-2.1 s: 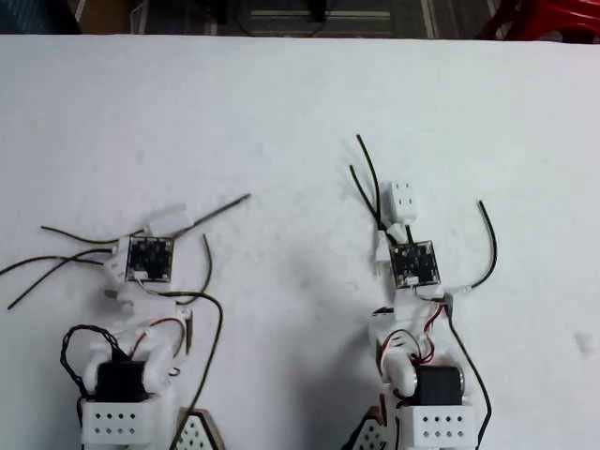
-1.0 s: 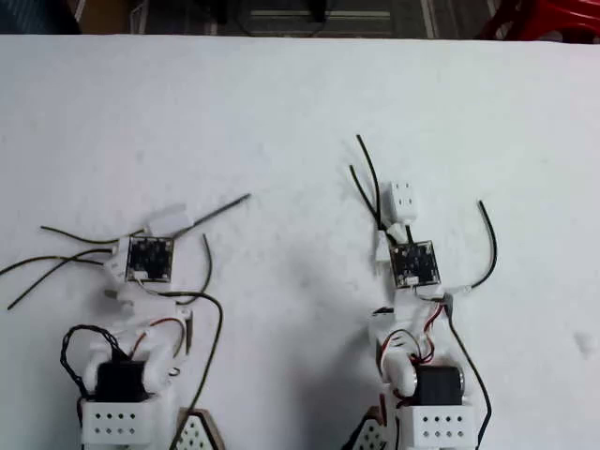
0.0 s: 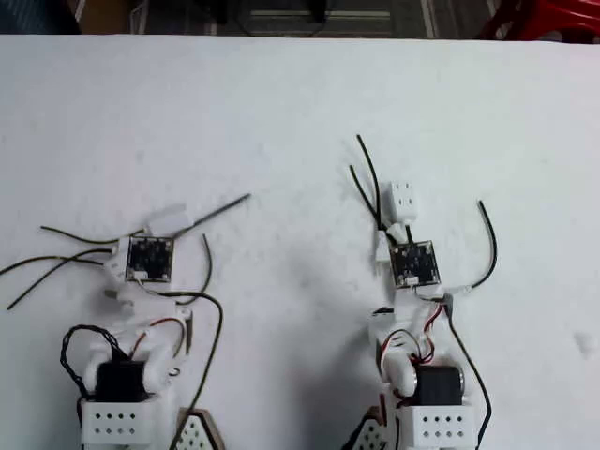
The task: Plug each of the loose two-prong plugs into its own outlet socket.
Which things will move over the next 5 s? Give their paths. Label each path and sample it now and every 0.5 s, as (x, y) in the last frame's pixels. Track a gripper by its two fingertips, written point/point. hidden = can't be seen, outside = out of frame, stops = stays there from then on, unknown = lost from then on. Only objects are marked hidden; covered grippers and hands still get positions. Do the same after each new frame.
right gripper: (397, 281)/(409, 280) (397, 281)/(409, 280) (397, 281)/(409, 280) (397, 281)/(409, 280) (393, 270)/(404, 269) (383, 220)/(393, 219) (435, 193)/(476, 196) (457, 168)/(520, 175) (404, 164)/(459, 168) (387, 194)/(428, 190) (389, 193)/(420, 190)

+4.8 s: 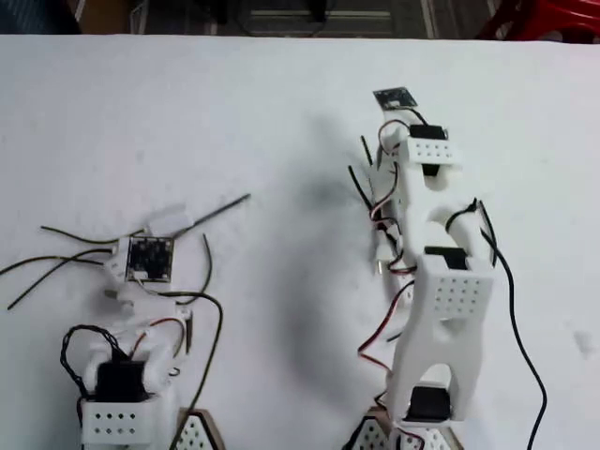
white outlet socket with black cord: (398, 202) hidden (332, 171) (282, 214) (273, 230) stops
left gripper: (150, 281)/(161, 281) (150, 281)/(161, 281) (150, 281)/(161, 281) (150, 281)/(161, 281) (130, 278)/(142, 278) (81, 264)/(103, 264) (66, 267)/(100, 262) (86, 284)/(128, 273) (105, 302)/(157, 283) (110, 310)/(156, 288) (118, 319)/(157, 292)
right gripper: (383, 202)/(414, 199) (398, 178)/(428, 176) (337, 165)/(366, 168) (270, 207)/(297, 208) (269, 198)/(301, 200) (311, 196)/(343, 199) (331, 202)/(362, 205) (326, 203)/(357, 205) (321, 203)/(352, 205) stops

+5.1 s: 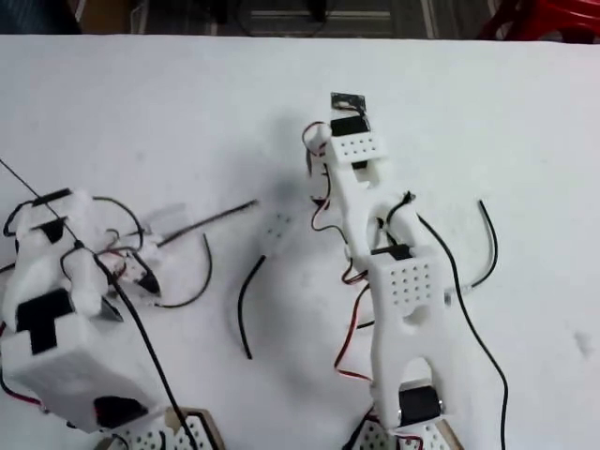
white two-prong plug with black cord: (134, 298) (124, 296) (112, 281) hidden hidden (139, 172) (154, 168) (190, 175) (197, 176) (204, 169) (213, 162)
white outlet socket with straight black cord: (135, 256) (128, 243) (124, 223) (122, 214) (122, 214) (122, 214) (122, 214) (122, 214) hidden hidden (122, 214)
left gripper: (121, 321)/(158, 293) (118, 303)/(135, 290) (94, 237)/(110, 226) (83, 165)/(101, 152) (103, 167)/(124, 158) (123, 169)/(147, 163) (142, 167)/(171, 157) (178, 171)/(208, 164) (187, 172)/(217, 165) (192, 169)/(217, 165) (198, 165)/(218, 165)
right gripper: (321, 203)/(352, 205) (319, 204)/(350, 206) (319, 204)/(350, 206) (319, 204)/(350, 206) (319, 204)/(350, 206) (319, 204)/(350, 206) (313, 167)/(344, 169) (249, 103)/(282, 92) (174, 254)/(188, 223) (186, 238)/(201, 208) (220, 167)/(241, 143)

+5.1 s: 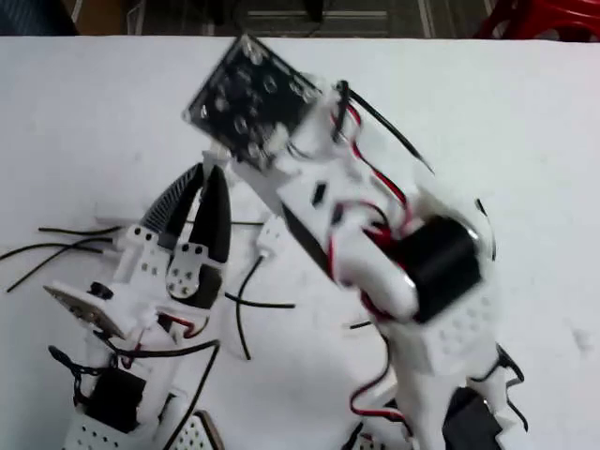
white two-prong plug with black cord: (215, 160) (237, 172) (243, 199) hidden hidden hidden hidden hidden hidden hidden hidden
left gripper: (200, 164)/(218, 165) (222, 175)/(238, 178) (234, 199)/(250, 203) (249, 205)/(265, 210) (261, 212)/(276, 217) (260, 215)/(275, 219) (256, 213)/(271, 218) (257, 208)/(271, 215) (267, 202)/(279, 211) (288, 173)/(298, 181) (282, 152)/(290, 156)
right gripper: (227, 153)/(249, 130) (320, 114)/(346, 101) (366, 170)/(393, 159) (375, 195)/(402, 183) (374, 200)/(401, 188) (374, 200)/(401, 188) (374, 202)/(401, 190) (372, 211)/(400, 199) (373, 211)/(400, 198) (409, 188)/(437, 180) (418, 180)/(447, 173)

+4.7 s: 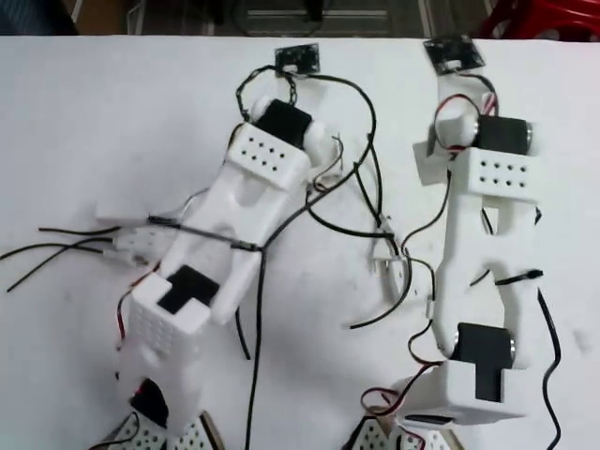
white two-prong plug with black cord: hidden hidden hidden (229, 118) (226, 120) (223, 121) (220, 119) (211, 118) (207, 120) (214, 123) (220, 125)
left gripper: (298, 159)/(307, 167) (271, 147)/(279, 148) (244, 135)/(251, 130) (221, 126)/(227, 115) (217, 126)/(222, 116) (214, 127)/(217, 116) (211, 126)/(214, 116) (201, 125)/(204, 114) (198, 128)/(201, 118) (205, 131)/(208, 121) (212, 134)/(215, 124)
right gripper: (433, 173)/(462, 168) (408, 185)/(436, 177) (383, 196)/(411, 185) (349, 198)/(376, 184) (280, 163)/(304, 144) (230, 131)/(252, 109) (249, 119)/(272, 99) (232, 123)/(254, 102) (225, 129)/(246, 106) (224, 132)/(243, 108) (223, 134)/(239, 109)

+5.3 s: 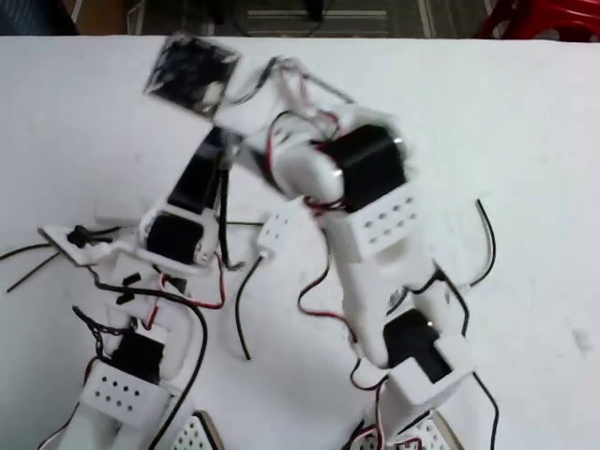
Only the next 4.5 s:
white outlet socket with black cord: (275, 233) (275, 233) (275, 233) (275, 233) (273, 234) (272, 243) (285, 250) stops
white two-prong plug with black cord: (223, 127) (181, 144) (178, 185) (185, 202) (174, 207) (176, 208) (184, 207) (191, 212) (199, 225) hidden
left gripper: (216, 136)/(219, 126) (174, 152)/(176, 141) (173, 193)/(178, 183) (180, 210)/(187, 200) (169, 214)/(175, 203) (171, 214)/(178, 204) (178, 214)/(187, 205) (183, 215)/(195, 210) (202, 215)/(217, 220) (240, 211)/(255, 216)
right gripper: (222, 136)/(237, 110) (316, 140)/(343, 126) (293, 189)/(324, 184) (273, 210)/(305, 211) (254, 220)/(288, 222) (260, 229)/(294, 229) (306, 214)/(341, 215) (381, 197)/(417, 209) (416, 243)/(458, 260) (425, 257)/(468, 272)

